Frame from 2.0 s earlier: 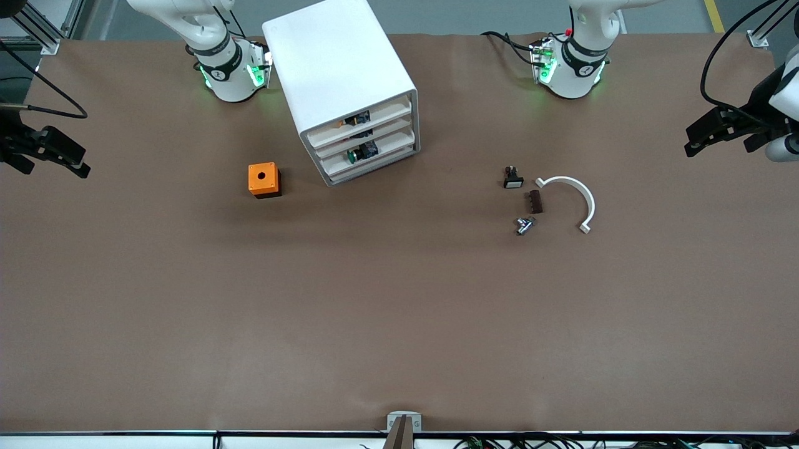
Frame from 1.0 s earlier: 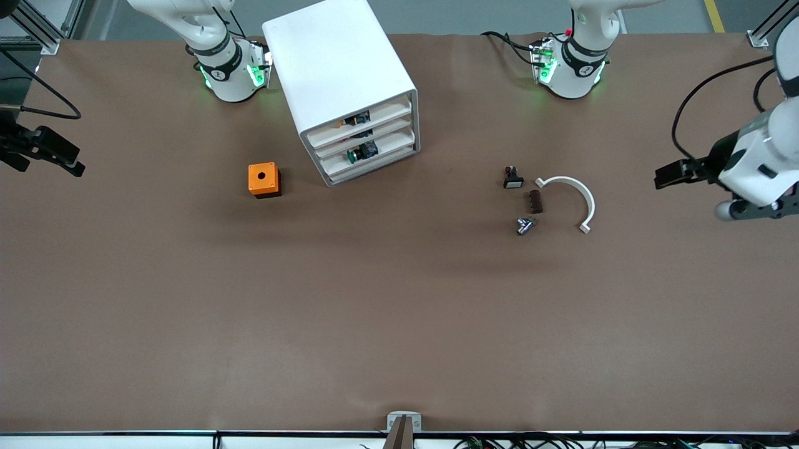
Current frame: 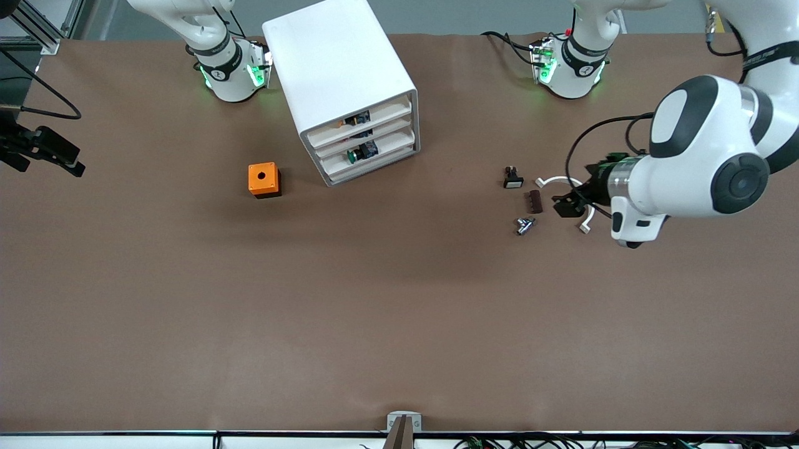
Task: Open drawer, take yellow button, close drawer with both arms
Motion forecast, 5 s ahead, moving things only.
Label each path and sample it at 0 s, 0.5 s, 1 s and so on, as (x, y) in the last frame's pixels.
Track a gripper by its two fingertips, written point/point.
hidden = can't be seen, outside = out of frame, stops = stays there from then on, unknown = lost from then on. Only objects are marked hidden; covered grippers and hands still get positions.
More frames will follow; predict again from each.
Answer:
white top drawer: (345, 87) (345, 87) (345, 87) (345, 87) (345, 87) (345, 87) (345, 88) (361, 123) (371, 146) stops
yellow push button with dark body: (355, 120) (355, 120) (355, 120) (355, 120) (355, 120) (355, 120) (355, 121) (371, 155) (381, 178) stops
robot's left gripper: (555, 200)/(585, 171) (489, 182)/(507, 145) (445, 165)/(452, 130) (416, 153)/(416, 131) (400, 136)/(396, 119) (389, 124)/(386, 110) (387, 118)/(386, 114) (415, 173)/(414, 169) (415, 190)/(411, 173) (457, 224)/(449, 196) (516, 257)/(509, 225)
robot's right gripper: (29, 167)/(80, 172) (29, 167)/(80, 172) (29, 167)/(80, 172) (30, 166)/(81, 171) (27, 164)/(78, 170) (27, 164)/(78, 169) (30, 164)/(80, 170) (43, 161)/(91, 172) (110, 156)/(151, 174) (208, 150)/(239, 178) (270, 156)/(292, 189)

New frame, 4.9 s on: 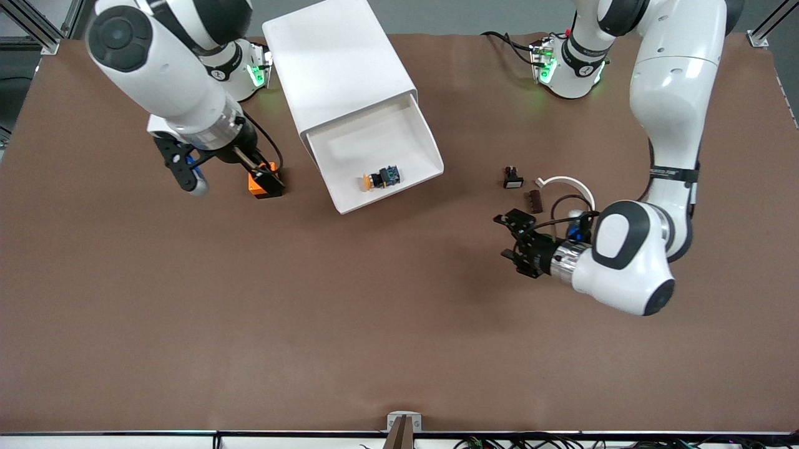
white top drawer: (371, 146) (371, 146) (371, 146) (371, 146) (371, 146) (371, 146) (371, 146) (371, 146) (371, 146) (369, 141) (359, 120)
yellow push button with dark body: (381, 178) (381, 178) (381, 178) (381, 178) (381, 180) (380, 181) (329, 205) (278, 229) (221, 253) (188, 273) (191, 278)
robot's left gripper: (503, 251)/(496, 219) (552, 264)/(545, 230) (577, 270)/(572, 234) (564, 267)/(561, 230) (553, 265)/(552, 229) (539, 262)/(548, 223) (518, 264)/(539, 230) (484, 272)/(514, 249) (422, 253)/(456, 239) (392, 220)/(426, 205) (371, 185)/(403, 170)
robot's right gripper: (257, 155)/(280, 187) (321, 159)/(342, 191) (360, 161)/(379, 192) (372, 160)/(390, 189) (378, 164)/(393, 188) (382, 172)/(391, 184) (348, 191)/(359, 203) (280, 217)/(295, 227) (223, 239)/(239, 246) (181, 263)/(197, 266) (178, 274)/(192, 274)

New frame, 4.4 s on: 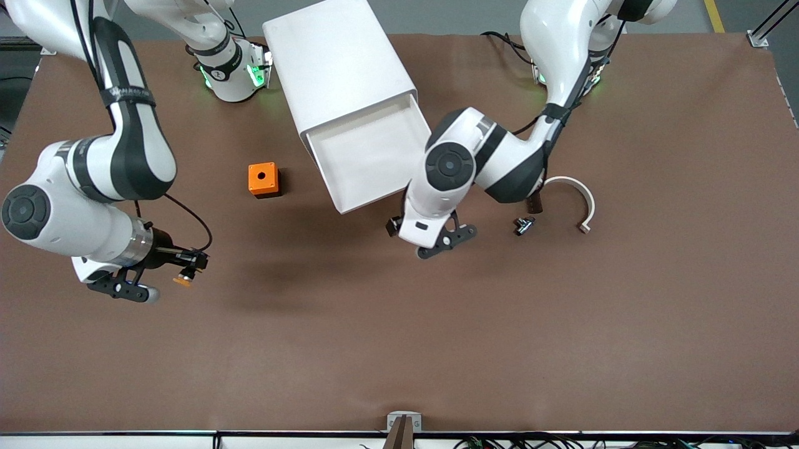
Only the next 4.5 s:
white top drawer: (371, 146) (362, 125) (353, 105) (345, 87) stops
yellow push button with dark body: (187, 272) (190, 277) (193, 281) (198, 286) stops
robot's left gripper: (399, 231)/(433, 216) (375, 195)/(408, 180) (356, 159)/(388, 144) (352, 144)/(381, 127) (381, 185)/(409, 162) (481, 252)/(510, 224) (587, 268)/(619, 241) (676, 237)/(718, 219) (702, 178)/(751, 169) (710, 156)/(760, 148)
robot's right gripper: (188, 260)/(204, 263) (178, 271)/(192, 272) (188, 279)/(202, 279) (191, 278)/(205, 278) (179, 280)/(209, 280) (150, 275)/(183, 276) (119, 258)/(157, 258) (84, 244)/(127, 244) (61, 228)/(107, 227) (35, 201)/(85, 199)

